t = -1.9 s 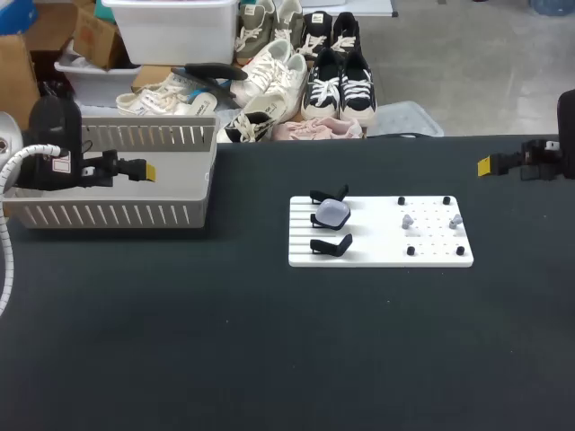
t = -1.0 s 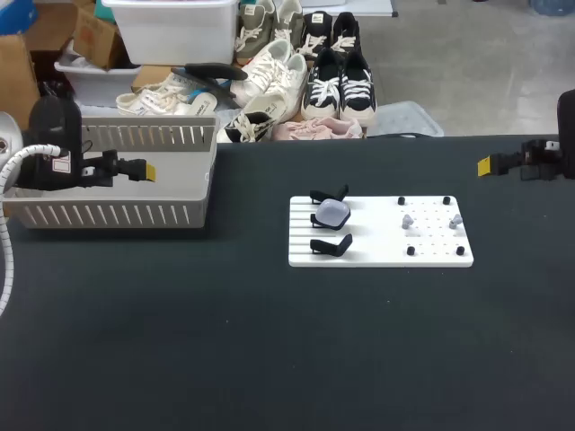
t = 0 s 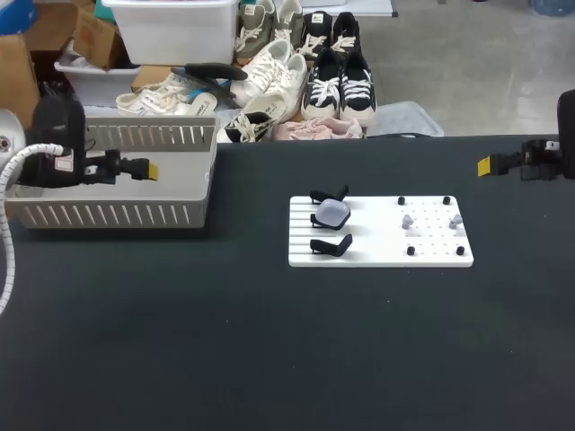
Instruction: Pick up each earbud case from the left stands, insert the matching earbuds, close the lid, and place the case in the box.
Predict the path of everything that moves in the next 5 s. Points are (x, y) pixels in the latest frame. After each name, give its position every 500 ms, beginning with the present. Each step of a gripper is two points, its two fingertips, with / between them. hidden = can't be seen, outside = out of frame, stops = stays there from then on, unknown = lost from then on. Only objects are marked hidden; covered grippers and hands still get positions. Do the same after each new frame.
robot's left gripper: (114, 179)/(155, 175) (149, 153)/(186, 160) (190, 141)/(213, 168) (221, 154)/(228, 189) (252, 165)/(256, 203) (274, 183)/(277, 216) (290, 190)/(293, 222) (299, 197)/(302, 223) (304, 197)/(307, 225) (313, 199)/(315, 225) (320, 201)/(322, 224)

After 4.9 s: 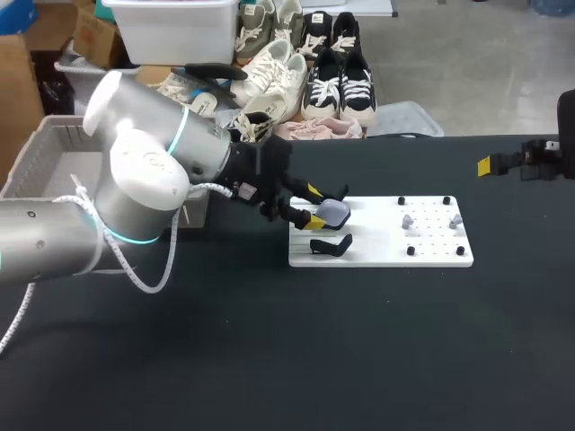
lavender earbud case: (332, 213) (332, 213) (332, 213) (332, 213) (332, 212) (332, 201) (337, 194) (344, 194) (344, 196) (345, 196) (354, 201)
robot's left gripper: (319, 200)/(321, 224) (322, 201)/(324, 222) (323, 204)/(325, 225) (325, 206)/(327, 224) (326, 212)/(326, 222) (325, 205)/(325, 215) (331, 184)/(331, 194) (340, 196)/(340, 208) (339, 196)/(339, 208) (339, 196)/(339, 208) (347, 200)/(348, 212)

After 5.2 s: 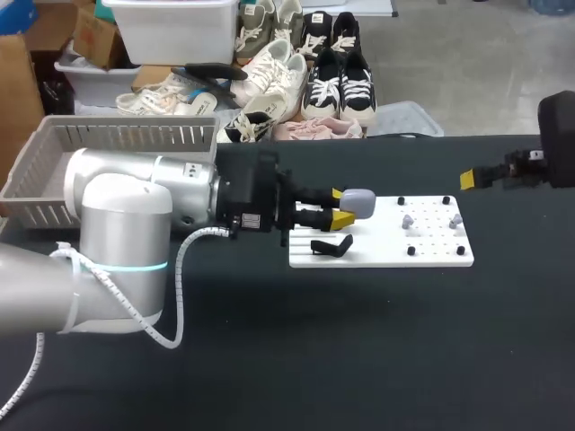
robot's right gripper: (465, 183)/(503, 182) (434, 208)/(472, 201) (407, 223)/(446, 214) (389, 232)/(428, 221) (369, 227)/(410, 216) (361, 221)/(402, 212) (362, 218)/(404, 210) (362, 216)/(404, 208) (363, 203)/(406, 197) (402, 176)/(445, 167) (440, 196)/(486, 181)

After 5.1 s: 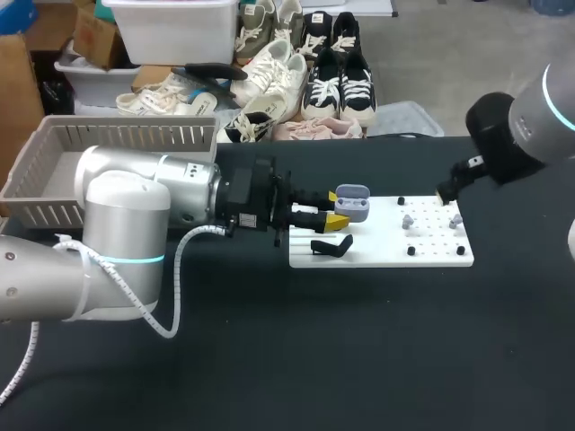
robot's right gripper: (444, 198)/(490, 183) (451, 212)/(498, 191) (450, 218)/(485, 201) (453, 221)/(477, 211) (451, 224)/(474, 215) (453, 224)/(472, 217) (455, 225)/(469, 220) (454, 226)/(467, 221) (457, 225)/(464, 222) (457, 222)/(465, 219) (459, 215)/(467, 212)

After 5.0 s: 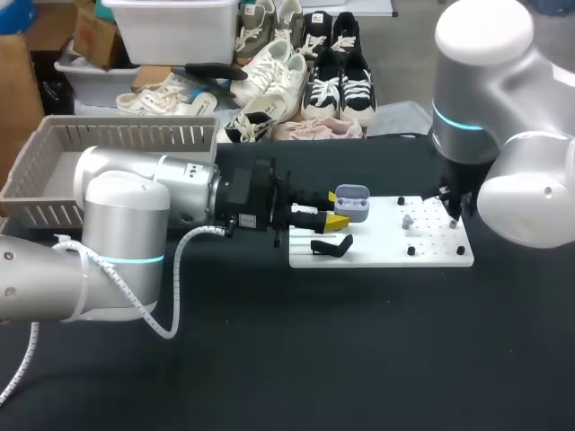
lavender earbud: hidden hidden hidden hidden hidden hidden (455, 213) (452, 209) (449, 200) (430, 182) (390, 187)
robot's right gripper: (459, 215)/(467, 212) (465, 219)/(474, 216) (456, 218)/(465, 216) (459, 219)/(468, 216) (462, 216)/(471, 217) (460, 217)/(469, 217) (454, 215)/(463, 218) (451, 212)/(459, 214) (448, 202)/(457, 205) (429, 184)/(438, 186) (381, 190)/(391, 192)

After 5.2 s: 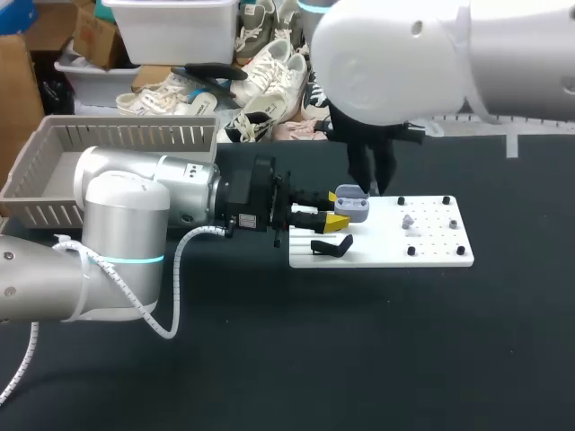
lavender earbud: (374, 189) (362, 194) (358, 195) (358, 196) (358, 197) (358, 198) (358, 200) stops
robot's right gripper: (372, 190)/(382, 192) (360, 197)/(370, 198) (358, 195)/(367, 196) (356, 196)/(365, 197) (357, 199)/(367, 200) (356, 199)/(365, 200) (359, 201)/(368, 202) (359, 204)/(368, 205) (353, 202)/(371, 205) (357, 184)/(379, 189) (390, 178)/(414, 187)

